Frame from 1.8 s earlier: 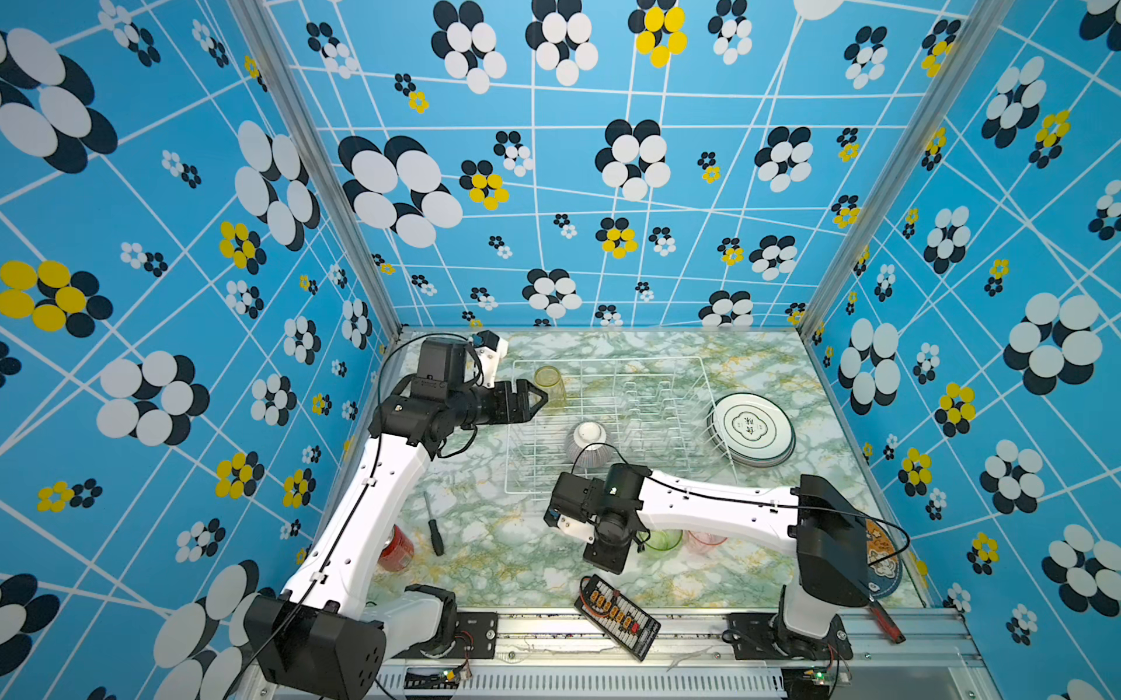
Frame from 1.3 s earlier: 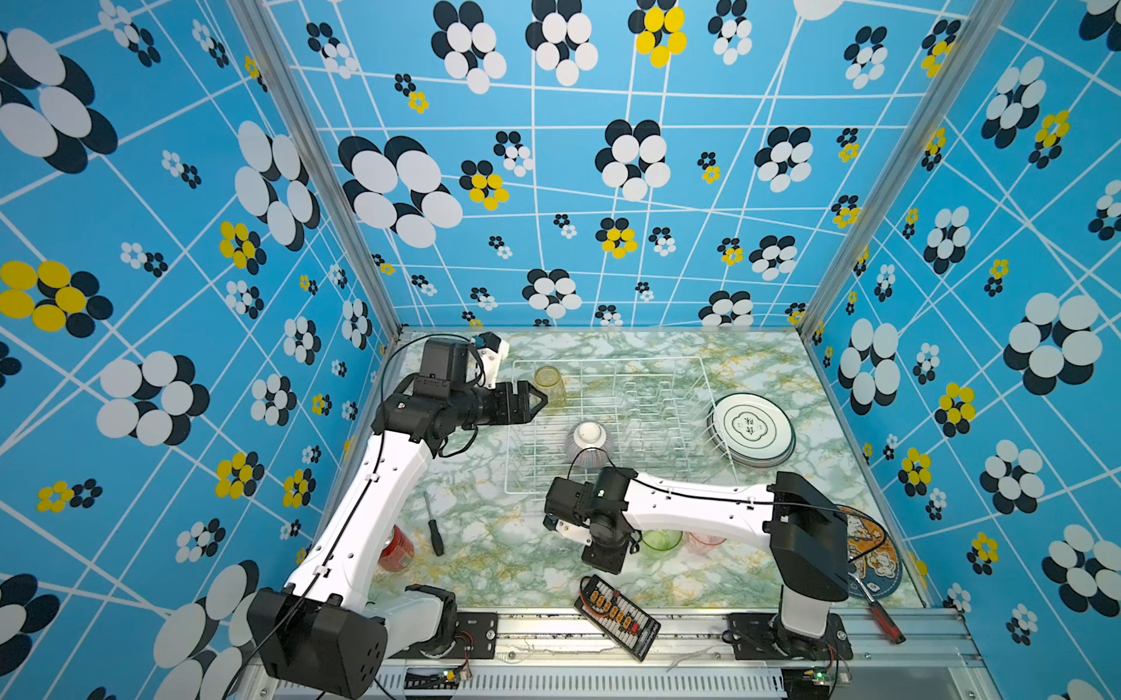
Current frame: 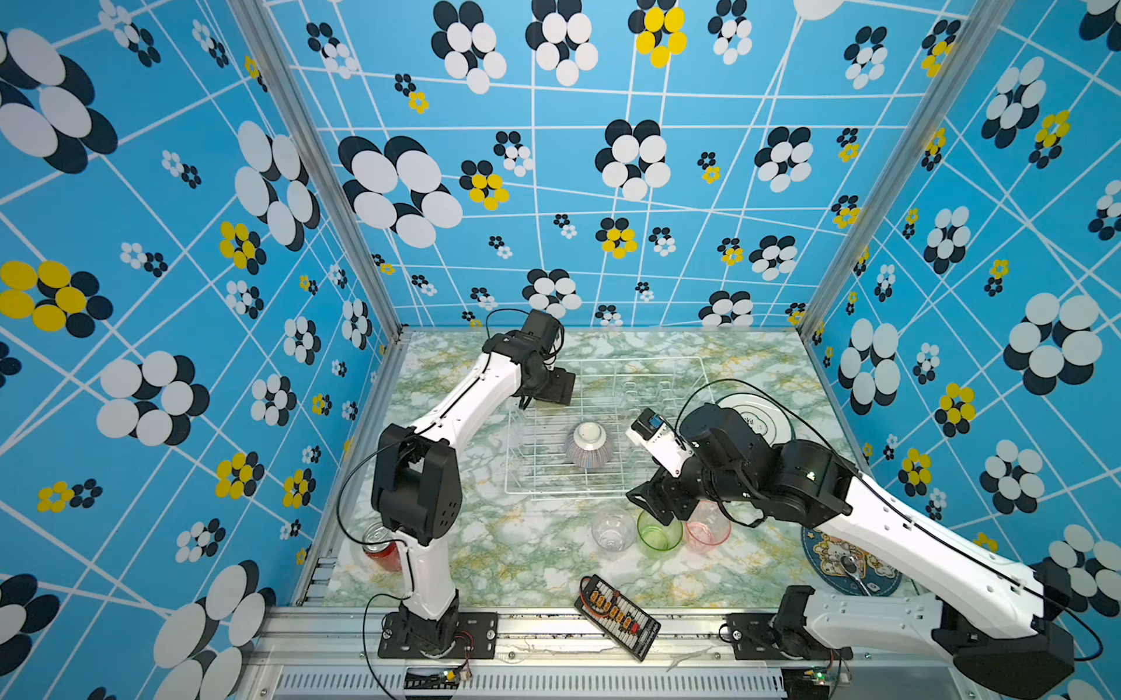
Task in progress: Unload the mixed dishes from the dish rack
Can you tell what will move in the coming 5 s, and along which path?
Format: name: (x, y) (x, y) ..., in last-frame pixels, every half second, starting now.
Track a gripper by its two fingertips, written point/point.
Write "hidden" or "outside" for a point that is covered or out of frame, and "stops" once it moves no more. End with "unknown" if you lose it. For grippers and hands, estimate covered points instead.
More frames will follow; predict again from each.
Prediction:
yellow translucent cup: (548, 387) (548, 387) (548, 387) (549, 387) (557, 390) (560, 389) (560, 387) (562, 383) (578, 389) (587, 381) (594, 374)
robot's left gripper: (532, 390)/(568, 396) (530, 387)/(565, 393) (534, 389)/(564, 395) (538, 392)/(563, 397) (539, 380)/(574, 385) (546, 379)/(573, 383) (546, 381)/(574, 385) (540, 369)/(567, 366) (568, 385)/(582, 374) (581, 384)/(589, 374) (587, 382)/(594, 371)
robot's right gripper: (628, 494)/(653, 460) (630, 490)/(656, 457) (629, 483)/(657, 452) (623, 478)/(650, 449) (618, 473)/(645, 444) (624, 473)/(652, 445) (622, 469)/(650, 442) (610, 453)/(634, 435) (603, 421)/(613, 415) (601, 407)/(607, 402) (593, 387)/(594, 387)

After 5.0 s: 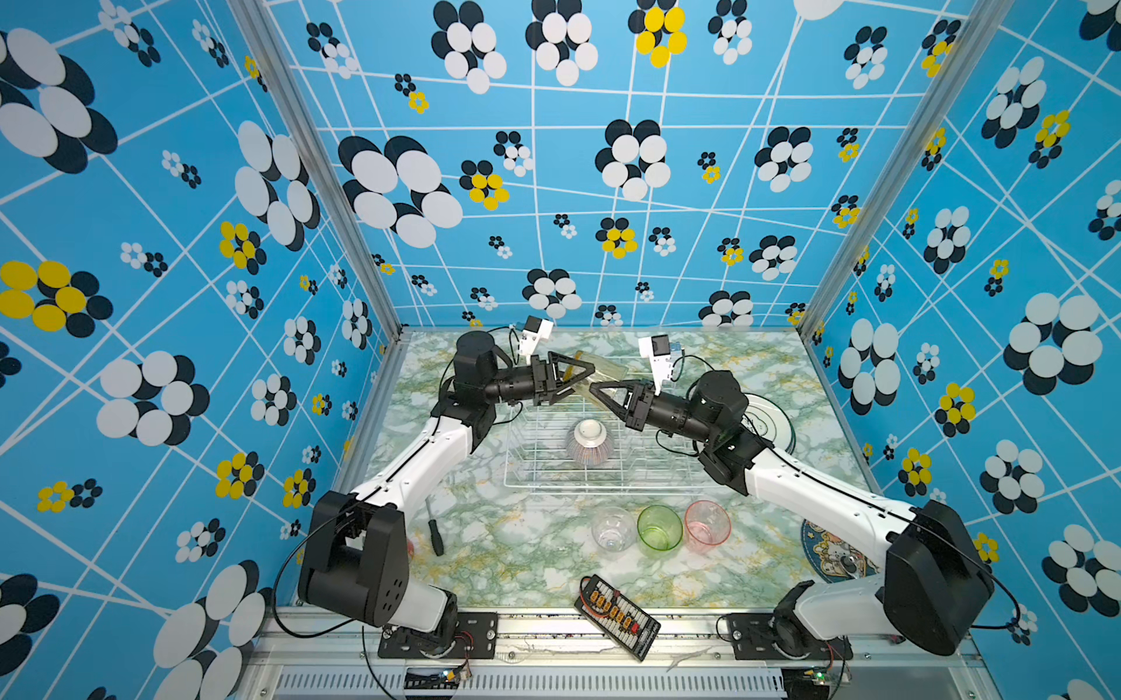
yellow translucent cup: (594, 374) (588, 394) (583, 413) hidden hidden hidden hidden hidden (564, 523) stops
robot's left gripper: (587, 382)/(594, 371) (582, 387)/(591, 376) (496, 380)/(525, 374) (483, 390)/(514, 381) (483, 390)/(514, 381) (482, 390)/(513, 381) (481, 390)/(512, 381) (481, 392)/(510, 384) (528, 403)/(562, 408) (569, 413)/(598, 424) (574, 421)/(603, 433)
robot's right gripper: (593, 387)/(594, 387) (590, 391)/(590, 390) (575, 440)/(576, 439) (554, 541)/(555, 540) (559, 548)/(559, 546) (563, 550)/(563, 548) (564, 549)/(564, 545) (563, 548)/(565, 524) (626, 436)/(649, 415) (662, 431)/(692, 418) (660, 431)/(690, 418)

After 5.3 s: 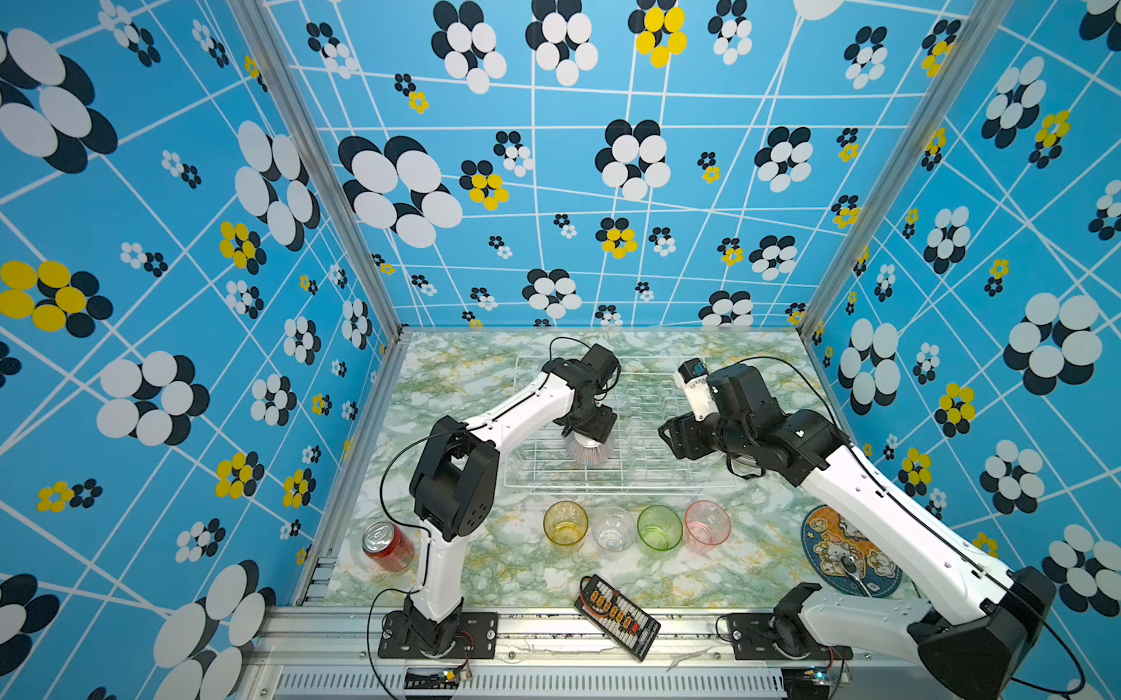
pink striped bowl: (590, 443) (590, 443) (589, 439) (587, 438) (590, 436) (595, 429) (602, 421) (608, 415) (612, 412) (616, 410) (621, 416)
robot's left gripper: (575, 423)/(604, 436) (577, 426)/(601, 436) (581, 427)/(600, 434) (576, 426)/(595, 431) (575, 423)/(592, 424) (574, 416)/(590, 414) (582, 411)/(595, 407) (587, 407)/(599, 402) stops
robot's right gripper: (661, 430)/(691, 418) (661, 430)/(690, 418) (660, 430)/(690, 419) (651, 436)/(677, 429) (627, 436)/(644, 435) (618, 435)/(630, 437) (617, 435)/(627, 436) (616, 425)/(624, 427) (615, 408)/(618, 410) stops

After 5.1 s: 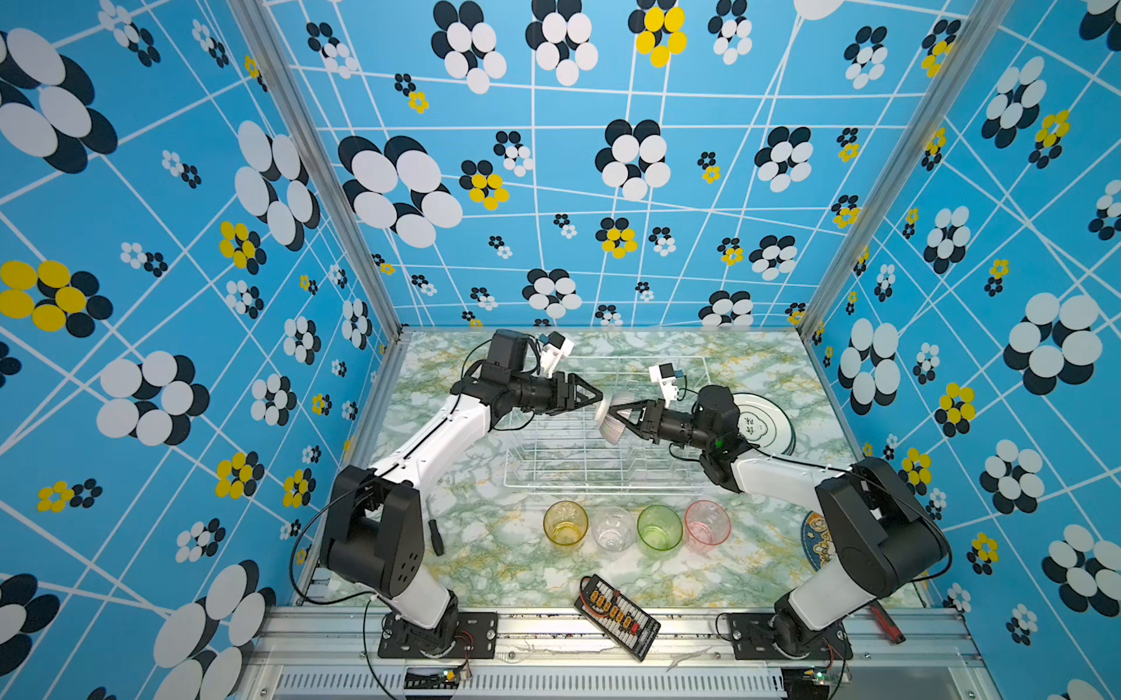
pink striped bowl: (622, 418) (577, 433) hidden (504, 534) (514, 529) (521, 522) stops
robot's left gripper: (588, 400)/(601, 396) (495, 389)/(520, 384) (446, 391)/(473, 381) (450, 393)/(476, 384) (452, 392)/(477, 382) (453, 393)/(478, 383) (453, 393)/(478, 383) (453, 393)/(478, 383) (456, 394)/(482, 384) (476, 395)/(506, 392) (466, 397)/(509, 399)
robot's right gripper: (612, 409)/(612, 409) (575, 428)/(576, 426) (512, 570)/(511, 567) (510, 568)/(509, 566) (522, 554)/(521, 552) (528, 546)/(527, 544) (530, 552)/(526, 540) (531, 561)/(525, 537) (524, 550)/(521, 523) (590, 484)/(604, 451) (729, 413)/(774, 411)

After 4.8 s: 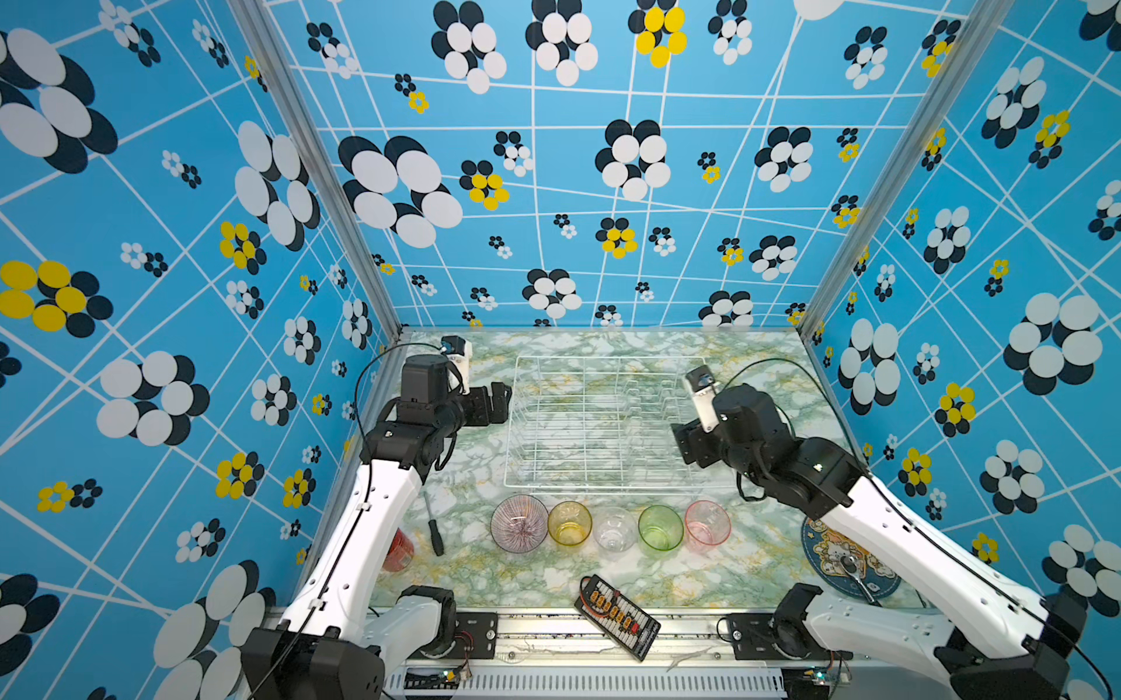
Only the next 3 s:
robot's left gripper: (465, 392)/(509, 390) (461, 424)/(503, 428) stops
robot's right gripper: (675, 424)/(715, 405) (731, 431)/(772, 433) (756, 432)/(799, 442) (775, 438)/(821, 457) (762, 426)/(807, 442) (746, 413)/(790, 422) (746, 414)/(789, 423)

